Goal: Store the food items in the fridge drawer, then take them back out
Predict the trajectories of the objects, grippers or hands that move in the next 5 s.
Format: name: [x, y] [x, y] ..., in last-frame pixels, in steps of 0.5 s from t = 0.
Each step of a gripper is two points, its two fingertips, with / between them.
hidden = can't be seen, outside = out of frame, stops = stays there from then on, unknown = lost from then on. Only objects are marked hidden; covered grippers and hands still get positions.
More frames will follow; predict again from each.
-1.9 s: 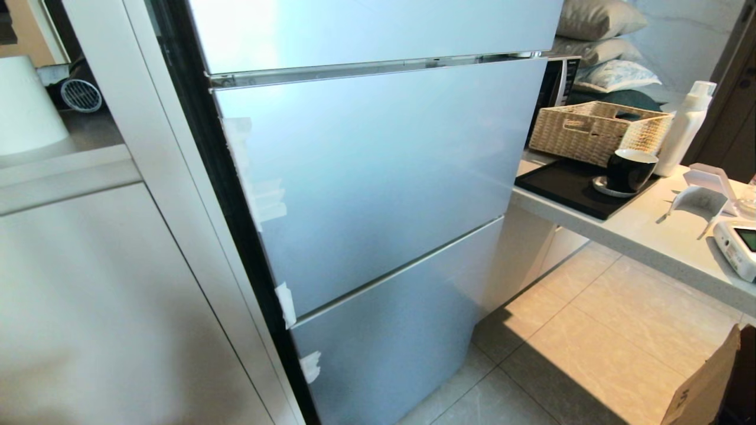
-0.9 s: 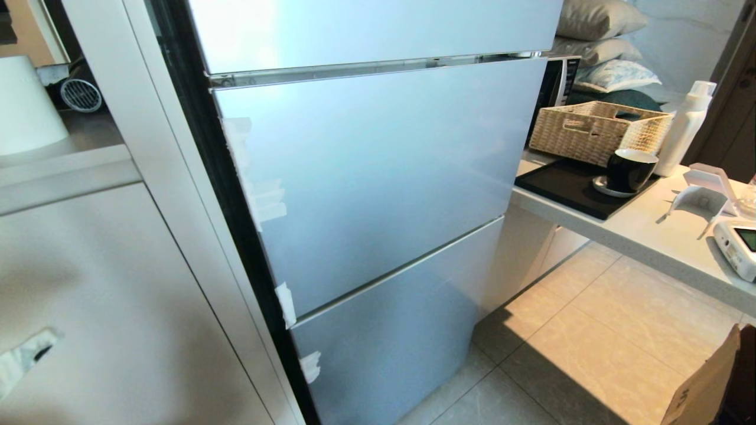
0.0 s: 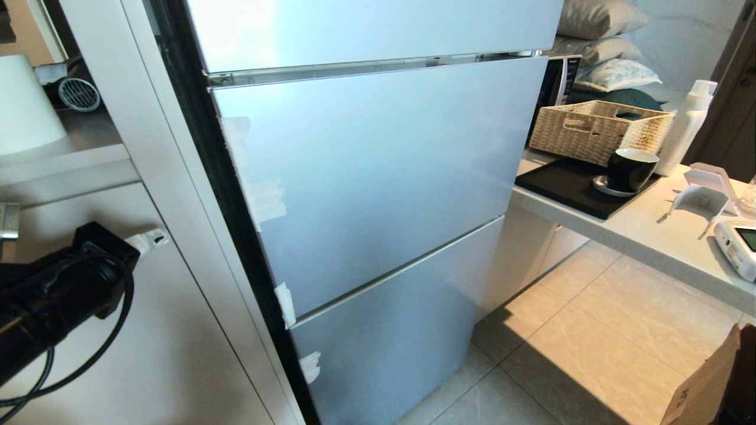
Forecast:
silver fridge door: [383, 176] [383, 176] [383, 176] [383, 176] [384, 178] [387, 184] [391, 190] [418, 212] [614, 234] [636, 207] [637, 185]
left gripper: [168, 238]/[162, 231] [175, 224]/[169, 217] [205, 219]/[199, 212] [234, 216]/[228, 210] [253, 218]/[248, 212] [266, 237]/[261, 230] [279, 256]/[274, 249] [318, 338]/[312, 328] [236, 405]/[28, 329] [20, 376]/[2, 366] outside

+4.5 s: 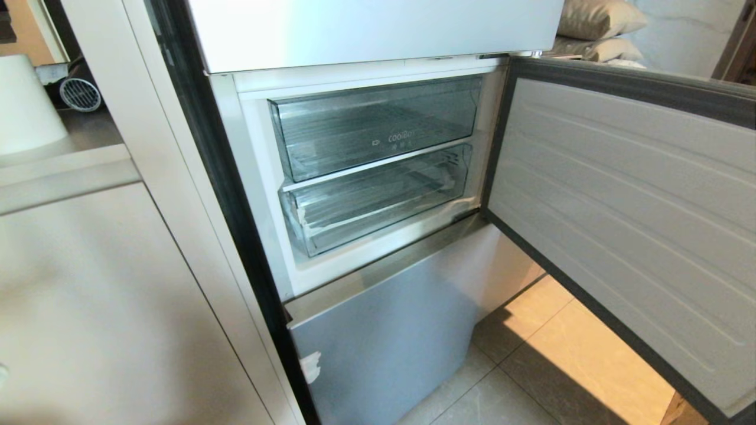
silver fridge door: [638, 205] [637, 184] [638, 186] [638, 189] [666, 192] [702, 195] [741, 260] hidden hidden hidden hidden
clear plastic drawer with tape: [376, 198] [376, 198] [376, 198] [376, 198] [426, 200] [489, 202] [589, 215] [640, 228] stops
right gripper: outside outside outside outside outside outside outside outside outside [602, 276]/[645, 267] [569, 272]/[619, 264]

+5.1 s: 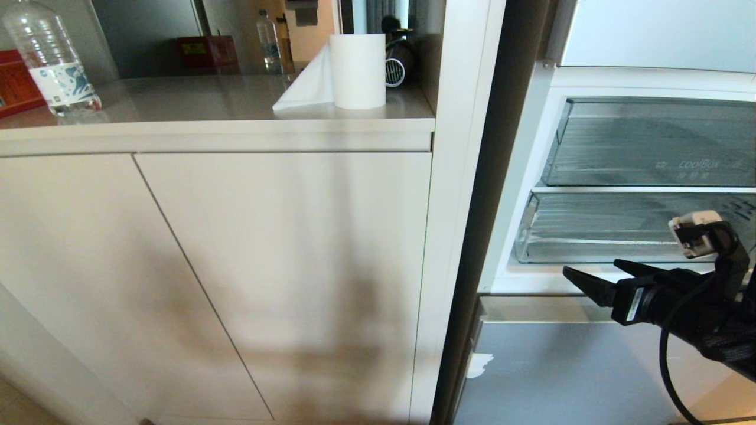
clear plastic drawer with tape: [640, 228] [640, 228] [640, 228] [640, 228] [640, 228] [641, 228] [642, 230] [646, 237] [651, 244] [654, 249] [654, 249]
right gripper: [565, 272]/[615, 263] [553, 258]/[605, 250] [537, 237]/[592, 233] [524, 226]/[580, 224] [522, 223]/[574, 221] [523, 223]/[560, 223] [527, 226]/[546, 227] [534, 242]/[554, 241] [541, 258]/[562, 256] [549, 274]/[576, 270] [596, 287]/[640, 281]

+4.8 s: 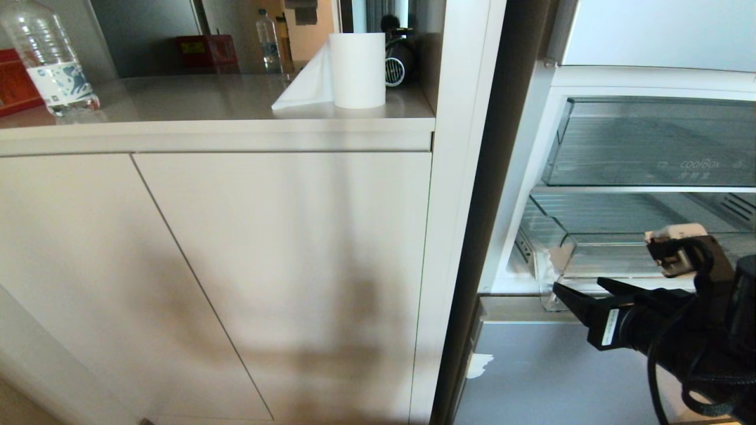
clear plastic drawer with tape: [654, 249] [654, 249] [654, 249] [658, 256] [661, 264] [666, 276] [669, 284] [671, 287] stops
right gripper: [554, 287]/[599, 281] [652, 284]/[693, 278] [645, 218]/[652, 217] [631, 235]/[638, 233] [623, 251]/[630, 248] [653, 260]/[660, 257] [681, 268]/[688, 265] [707, 276]/[714, 272] [734, 283]/[740, 280] outside outside

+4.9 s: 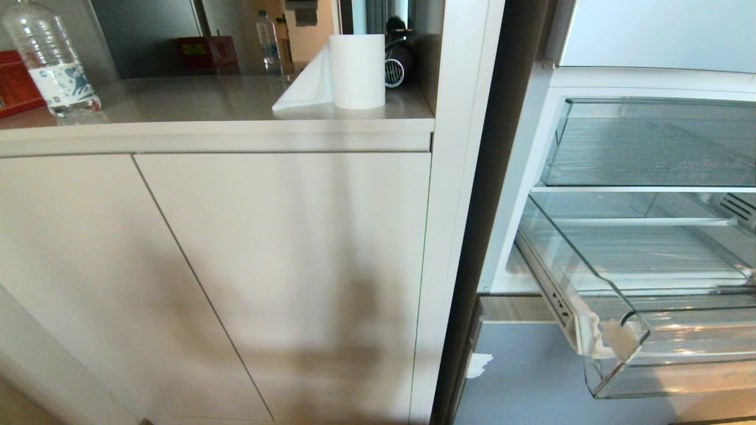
silver fridge door: hidden hidden hidden hidden hidden [660, 184] [614, 181] stops
clear plastic drawer with tape: [672, 290] [672, 290] [670, 289] [667, 288] [580, 269] [472, 244] [378, 242] [368, 242] stops

